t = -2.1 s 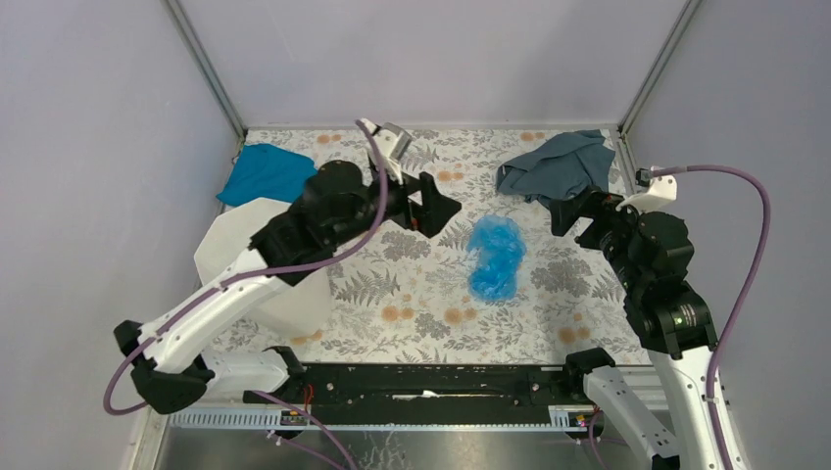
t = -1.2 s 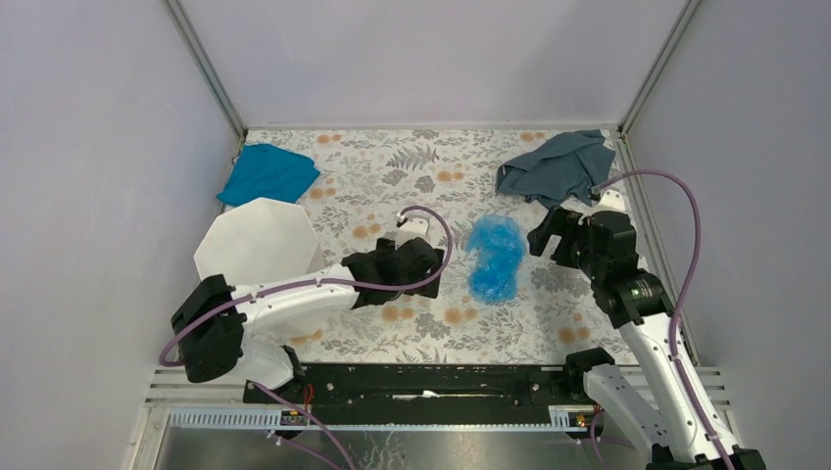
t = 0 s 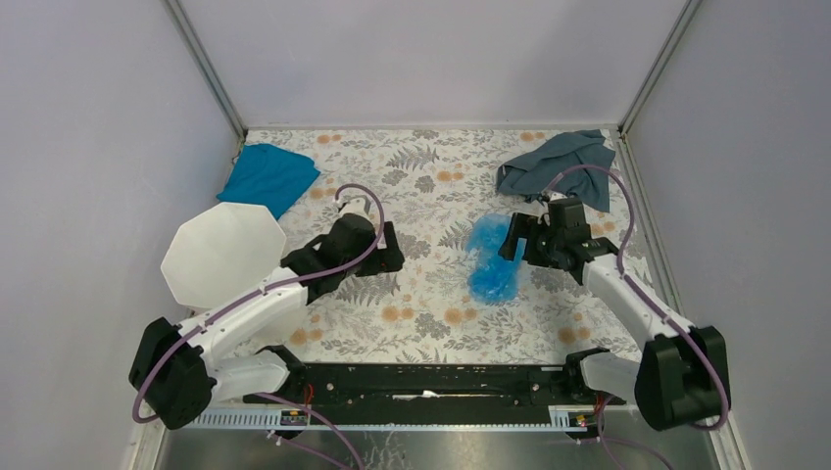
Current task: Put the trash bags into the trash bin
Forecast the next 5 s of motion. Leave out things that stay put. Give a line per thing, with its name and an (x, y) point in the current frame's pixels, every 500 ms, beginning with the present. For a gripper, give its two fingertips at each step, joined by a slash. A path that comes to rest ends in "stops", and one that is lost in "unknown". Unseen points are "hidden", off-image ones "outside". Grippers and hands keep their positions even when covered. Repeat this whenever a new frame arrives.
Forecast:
blue plastic trash bag: (493, 258) (473, 260) (454, 280) (454, 280) (455, 278) (452, 260) (444, 241) (430, 238) (422, 240) (418, 242) (439, 230)
robot's left gripper: (367, 261)/(401, 257) (401, 246)/(433, 245) (409, 251)/(441, 248) (419, 260)/(448, 255) (430, 246)/(434, 245) (422, 210)/(422, 210) (422, 193)/(422, 193) (425, 197)/(425, 197) (428, 197)/(428, 197) (397, 200)/(430, 201) (432, 275)/(465, 285)
robot's right gripper: (500, 252)/(532, 258) (478, 260)/(492, 260) (461, 277)/(486, 276) (464, 283)/(491, 284) (472, 299)/(480, 298) (483, 288)/(484, 288) (471, 279)/(496, 274) (449, 251)/(478, 240) (429, 229)/(452, 220) (440, 221)/(440, 221) (469, 216)/(469, 216)

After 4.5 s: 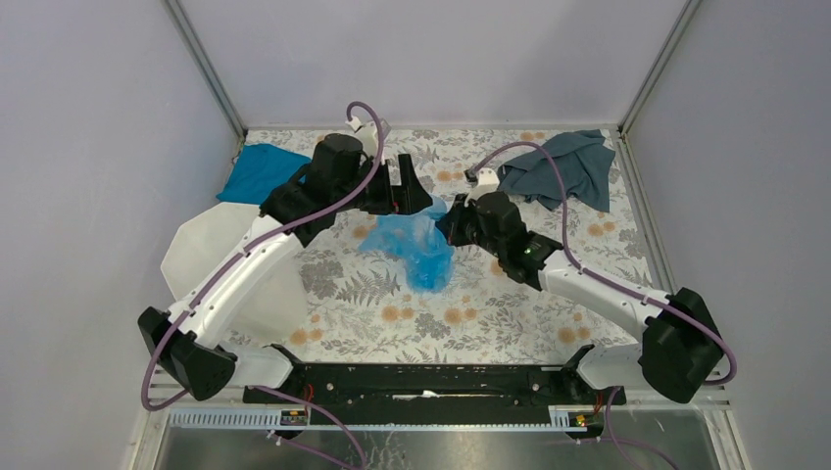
blue plastic trash bag: (417, 243) (438, 231) (458, 221) (462, 220) (455, 223) (445, 222) (441, 222) (450, 204) (457, 198) (446, 212) (426, 226)
robot's left gripper: (398, 199)/(431, 200) (431, 273)/(463, 282) (428, 273)/(457, 278) (424, 257)/(424, 257) (410, 251)/(410, 251) (408, 237)/(408, 237) (413, 229)/(413, 229) (420, 219)/(420, 219) (405, 225)/(405, 225) (407, 234)/(407, 234) (427, 256)/(427, 256)
robot's right gripper: (439, 221)/(439, 221) (469, 216)/(469, 216) (472, 218)/(472, 218) (502, 219)/(502, 219) (521, 233)/(524, 233) (485, 241)/(513, 243) (470, 230)/(482, 241) (478, 203)/(471, 220) (513, 174)/(510, 177) (511, 167)/(511, 168) (483, 224)/(500, 233)

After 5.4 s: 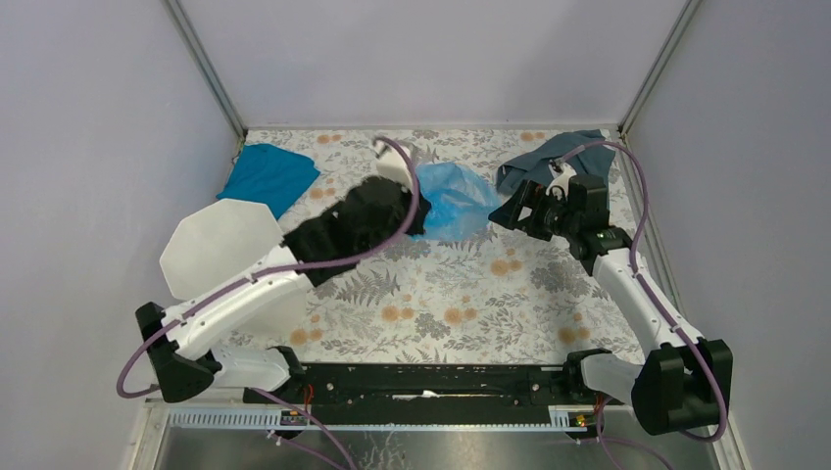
blue plastic trash bag: (449, 203) (437, 235) (436, 255) (432, 250) (434, 240) (433, 209) (425, 212) (418, 219) (421, 228) (448, 234) (470, 242)
robot's left gripper: (430, 206)/(430, 206) (436, 307)/(463, 328) (418, 234)/(455, 240) (389, 217)/(425, 217) (394, 190)/(394, 190) (383, 168)/(383, 168) (417, 199)/(417, 199) (432, 201)/(432, 201) (429, 195)/(438, 195) (394, 220)/(426, 218) (408, 239)/(435, 240)
robot's right gripper: (490, 216)/(515, 224) (490, 228)/(516, 236) (456, 255)/(482, 259) (442, 285)/(472, 284) (475, 276)/(475, 276) (487, 227)/(487, 227) (481, 230)/(515, 227) (426, 247)/(447, 229) (439, 225)/(439, 225) (500, 232)/(500, 232) (524, 236)/(524, 236)

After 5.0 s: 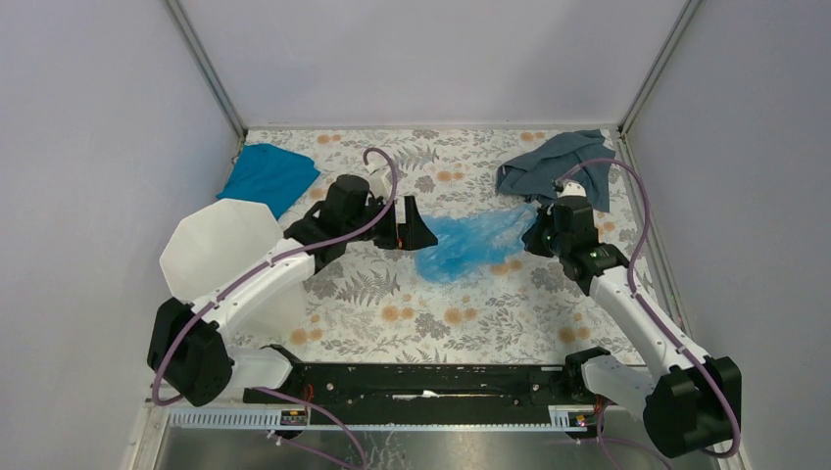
blue plastic trash bag: (471, 243) (471, 244) (468, 245) (470, 117) (429, 169) (460, 123) (443, 230) (440, 203) (439, 209) (438, 166) (441, 204)
robot's left gripper: (411, 239)/(437, 240) (427, 256)/(446, 257) (423, 257)/(423, 257) (420, 83)/(420, 83) (378, 259)/(378, 259) (330, 99)/(330, 99) (390, 241)/(390, 241) (380, 172)/(380, 172) (372, 173)/(372, 173) (370, 216)/(370, 216) (366, 169)/(366, 169)
robot's right gripper: (525, 237)/(525, 237) (524, 237)/(524, 237) (520, 238)/(520, 238) (520, 97)/(520, 97) (498, 265)/(498, 265) (548, 118)/(548, 118) (491, 236)/(491, 236) (502, 176)/(502, 176) (508, 182)/(508, 182) (508, 224)/(508, 224) (506, 182)/(506, 182)

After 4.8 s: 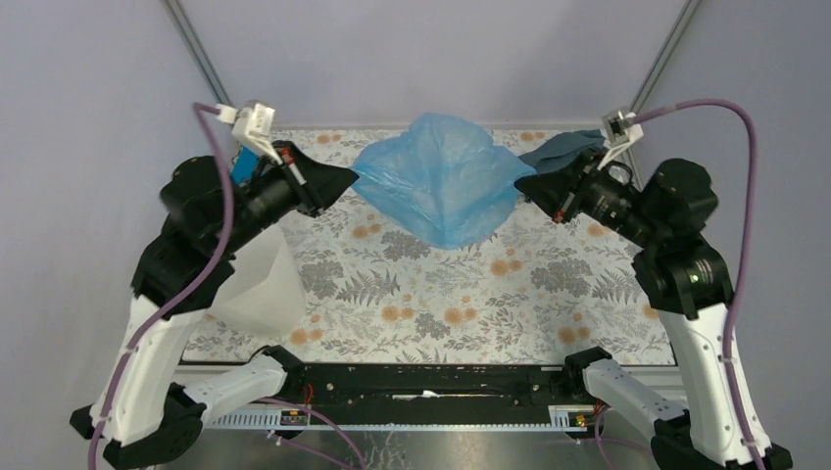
blue plastic trash bag: (441, 179) (439, 256) (458, 276) (464, 278) (456, 276) (455, 265) (468, 261) (478, 258) (513, 240) (571, 226) (602, 194)
white octagonal trash bin: (234, 265) (234, 265) (234, 265) (234, 265) (234, 265) (234, 265) (238, 264) (262, 257) (371, 242) (402, 240) (415, 239)
robot's left gripper: (360, 171)/(360, 171) (416, 179)/(416, 179) (444, 190)/(444, 190) (448, 197)/(448, 197) (438, 202)/(445, 199) (292, 205)/(335, 191) (274, 238)/(301, 227) (305, 233)/(308, 233) (421, 236)/(424, 237) (463, 249)/(469, 252) (427, 221)/(467, 241)
robot's right gripper: (514, 178)/(514, 178) (473, 194)/(473, 194) (448, 208)/(448, 208) (434, 215)/(448, 211) (437, 217)/(437, 217) (472, 207)/(472, 207) (481, 210)/(481, 210) (491, 210)/(491, 210) (533, 196)/(533, 196) (602, 180)/(602, 180) (571, 131)/(571, 131)

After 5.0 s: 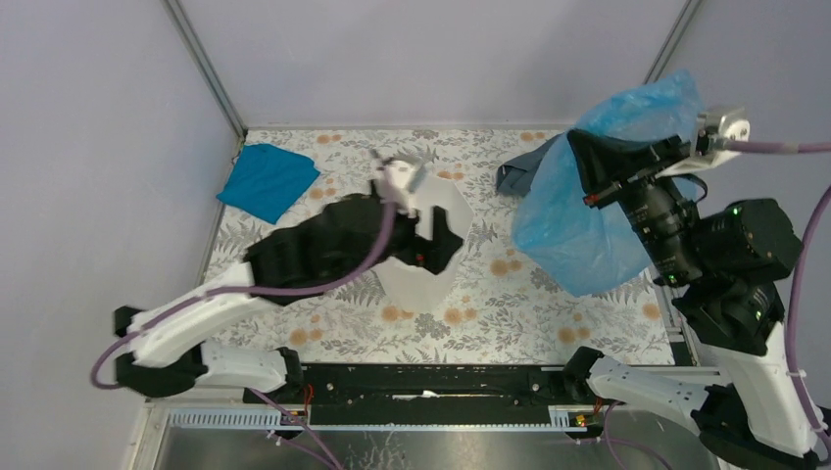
blue plastic trash bag: (602, 193) (487, 159) (403, 172) (428, 186) (441, 184) (439, 189) (437, 193) (436, 205) (431, 215) (423, 217) (421, 218)
robot's left gripper: (420, 218)/(461, 238) (334, 223)/(367, 236) (337, 222)/(370, 234) (371, 203)/(409, 213) (396, 217)/(416, 219) (366, 219)/(407, 225) (359, 133)/(402, 126) (407, 175)/(411, 175) (417, 216)/(417, 216) (399, 219)/(421, 223) (379, 212)/(415, 221)
robot's right gripper: (565, 126)/(565, 126) (411, 110)/(411, 110) (457, 115)/(457, 115) (474, 178)/(474, 178) (487, 167)/(487, 167) (483, 171)/(483, 171) (485, 186)/(485, 186) (484, 187)/(484, 187) (464, 189)/(464, 189) (447, 197)/(447, 197) (443, 204)/(443, 204)

